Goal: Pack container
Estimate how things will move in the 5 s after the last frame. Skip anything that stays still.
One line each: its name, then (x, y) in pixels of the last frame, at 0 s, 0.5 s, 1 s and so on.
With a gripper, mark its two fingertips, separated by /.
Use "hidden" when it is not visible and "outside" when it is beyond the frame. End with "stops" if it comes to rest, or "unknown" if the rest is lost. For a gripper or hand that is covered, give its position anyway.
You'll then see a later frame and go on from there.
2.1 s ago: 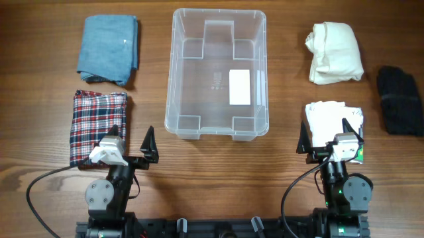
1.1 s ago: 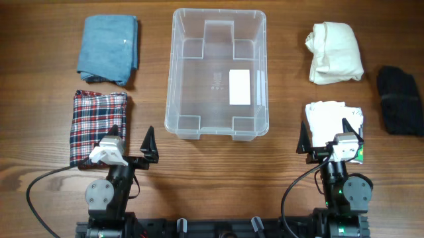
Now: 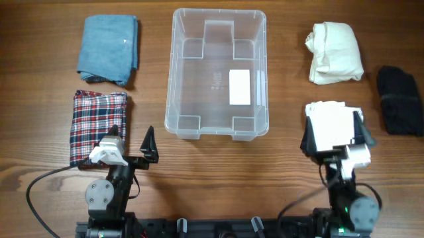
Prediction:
cream folded cloth: (335, 54) (335, 54) (335, 54) (335, 54) (334, 54) (333, 53) (328, 53) (323, 53) (327, 25) (240, 28) (208, 52)
robot's right gripper: (310, 117)/(353, 112) (322, 70)/(372, 57) (369, 19)/(400, 18) (346, 46)/(369, 50) (348, 50)/(374, 49) (339, 54)/(362, 53) (325, 55)/(345, 54) (329, 51)/(335, 53) (339, 12)/(344, 15) (248, 13)/(256, 13) (215, 48)/(224, 50)

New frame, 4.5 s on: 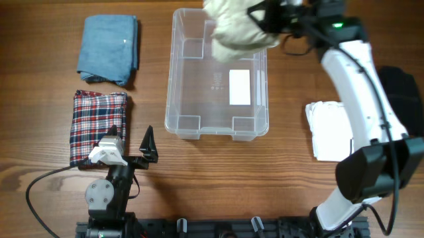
cream folded cloth: (240, 28) (208, 52) (206, 51) (207, 59) (207, 62) stops
robot's right gripper: (248, 13)/(256, 13) (215, 48)/(224, 50) (212, 48)/(220, 51) (203, 51)/(223, 57) (218, 31)/(240, 30) (234, 50)/(234, 50) (225, 61)/(225, 61) (211, 65)/(211, 65) (214, 40)/(240, 33) (339, 31)/(377, 45) (420, 61)/outside

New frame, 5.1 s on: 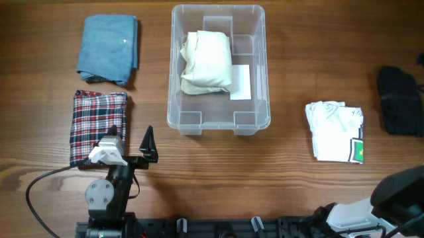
black folded garment: (400, 101) (400, 101) (398, 100) (387, 97) (379, 94) (376, 93) (374, 92) (383, 61) (330, 53) (277, 44) (234, 38)
robot's right gripper: outside (418, 73)/outside (391, 97)/(421, 111) (374, 89)/(398, 103) (379, 88)/(406, 96) (373, 92)/(399, 100) (369, 93)/(385, 100) (383, 62)/(387, 67) (309, 3)/(317, 7) (236, 25)/(246, 30) (232, 35)/(245, 43)

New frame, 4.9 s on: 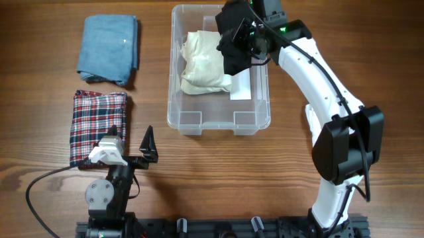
black folded garment: (235, 37) (230, 42) (238, 46) (239, 49) (240, 54) stops
white shirt with green print: (335, 132) (335, 132) (335, 132) (335, 132) (335, 132) (335, 132) (335, 132) (335, 132) (335, 132) (334, 131) (329, 123)
robot's right gripper: (233, 35)/(246, 43) (223, 32)/(246, 46) (231, 28)/(260, 38) (242, 24)/(249, 25) (242, 47)/(248, 48) (257, 24)/(276, 26) (368, 78)/(399, 109) (359, 105)/(373, 137) (336, 122)/(347, 151) (334, 119)/(345, 148) (320, 117)/(335, 145)

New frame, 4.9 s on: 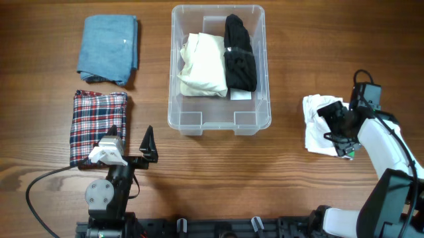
white shirt with green print: (330, 126) (325, 110) (322, 97) (321, 95) (321, 95) (321, 95) (321, 95) (321, 95) (322, 95) (324, 94) (327, 93)
robot's right gripper: (322, 117)/(336, 145) (321, 95)/(334, 122) (320, 81)/(331, 107) (328, 62)/(351, 82) (328, 80)/(359, 95) (306, 81)/(339, 87) (307, 84)/(341, 82) (302, 102)/(332, 96) (299, 111)/(328, 102) (305, 100)/(333, 91) (312, 95)/(325, 93)

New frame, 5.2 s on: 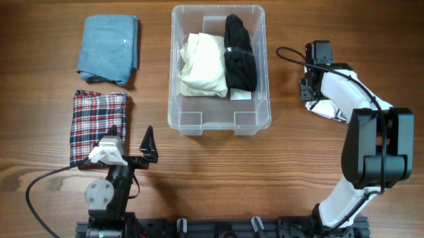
white shirt with green print: (328, 93) (287, 81) (246, 68) (216, 71) (205, 93) (209, 97) (211, 103) (210, 106) (209, 109) stops
robot's right gripper: (314, 93)/(324, 92) (335, 64)/(336, 64) (281, 49)/(282, 49) (211, 74)/(212, 73) (212, 87)/(221, 73) (207, 98)/(214, 92) (211, 119)/(215, 117) (213, 117)/(215, 117) (196, 119)/(197, 118) (192, 106)/(194, 105) (312, 19)/(352, 26)

